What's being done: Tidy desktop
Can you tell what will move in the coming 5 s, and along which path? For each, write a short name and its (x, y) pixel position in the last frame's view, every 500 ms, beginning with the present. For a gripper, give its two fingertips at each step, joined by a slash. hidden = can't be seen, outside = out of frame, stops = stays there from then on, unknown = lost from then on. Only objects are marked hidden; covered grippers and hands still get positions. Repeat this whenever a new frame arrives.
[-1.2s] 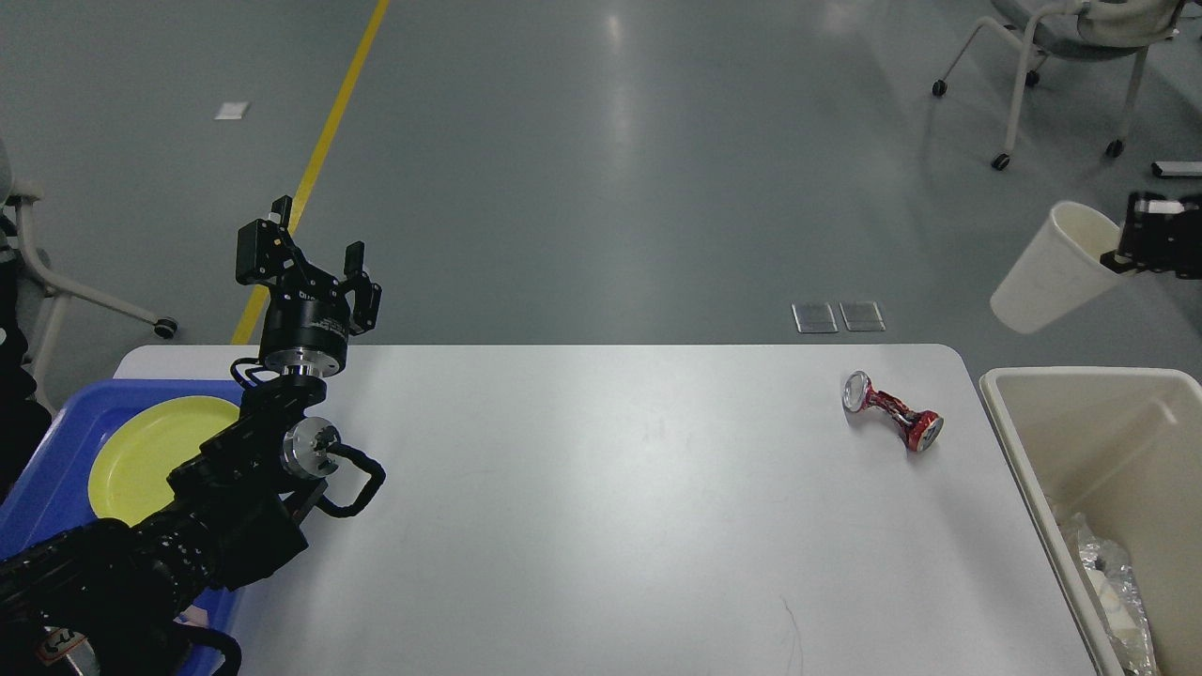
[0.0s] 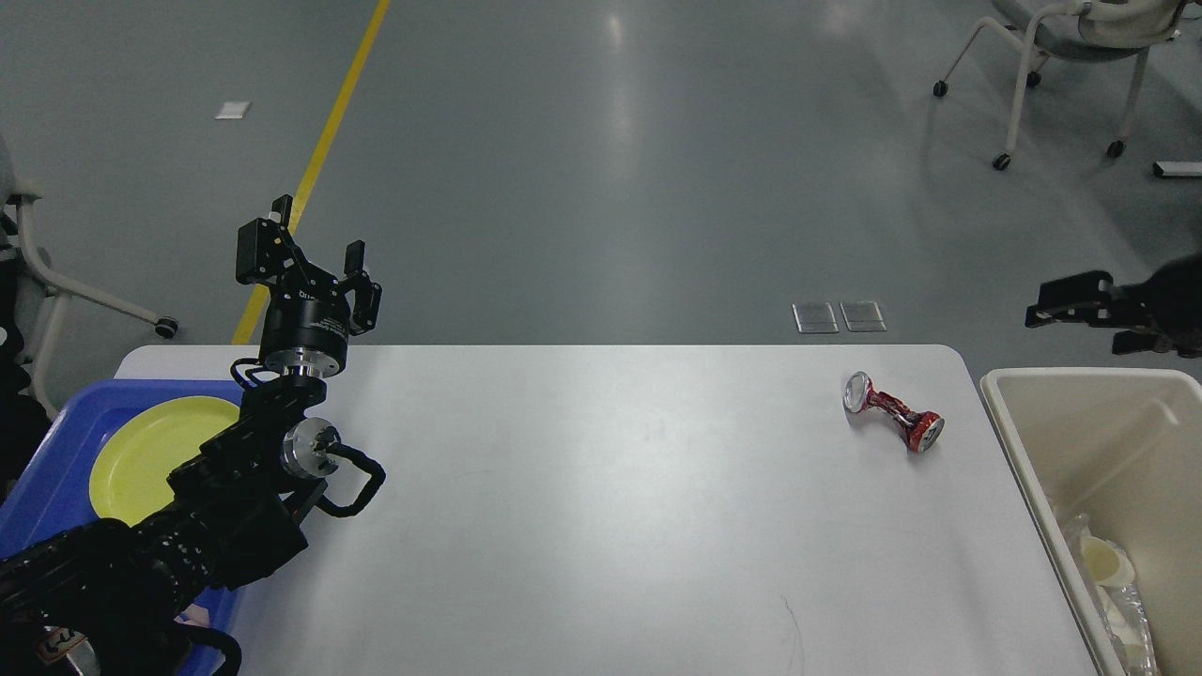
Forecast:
crushed red can: (892, 411) (892, 411) (892, 411) (892, 411) (892, 411) (892, 411) (891, 409) (884, 380) (871, 263) (809, 80) hidden
robot's right gripper: (1031, 318)/(1112, 343) outside/(983, 5) (860, 39)/(933, 112) (902, 347)/(976, 361) (919, 397)/(983, 426) (914, 408)/(956, 436) (919, 429)/(919, 429) (906, 406)/(906, 406) (897, 307)/(897, 307) (834, 133)/(834, 133) outside

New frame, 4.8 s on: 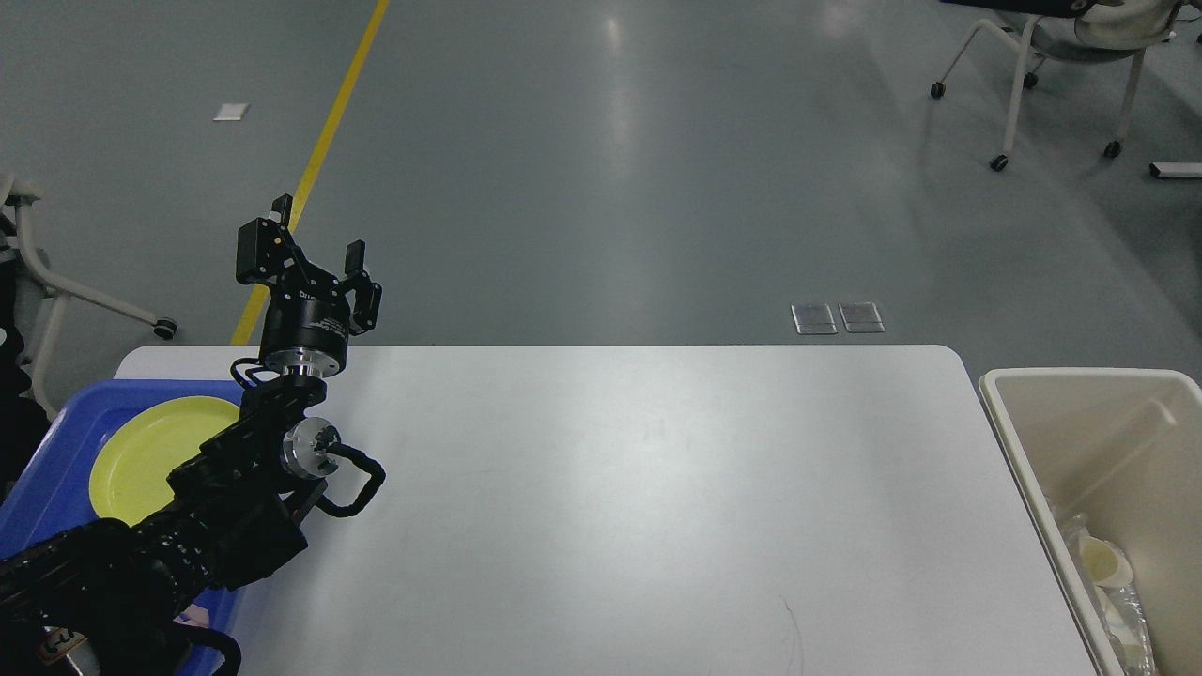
crushed red can: hidden (941, 180) (1089, 401) (1099, 537) (1095, 560) (1095, 560) hidden hidden hidden hidden hidden
robot's right gripper: outside (962, 223)/(962, 223) (1126, 438)/(1147, 443) (1181, 459)/outside (1107, 348)/(1198, 367) (894, 138)/(919, 202) (779, 85)/(747, 160) (723, 99)/(691, 174) (720, 134)/(688, 205) (749, 210)/(711, 272) (769, 280)/(727, 334)

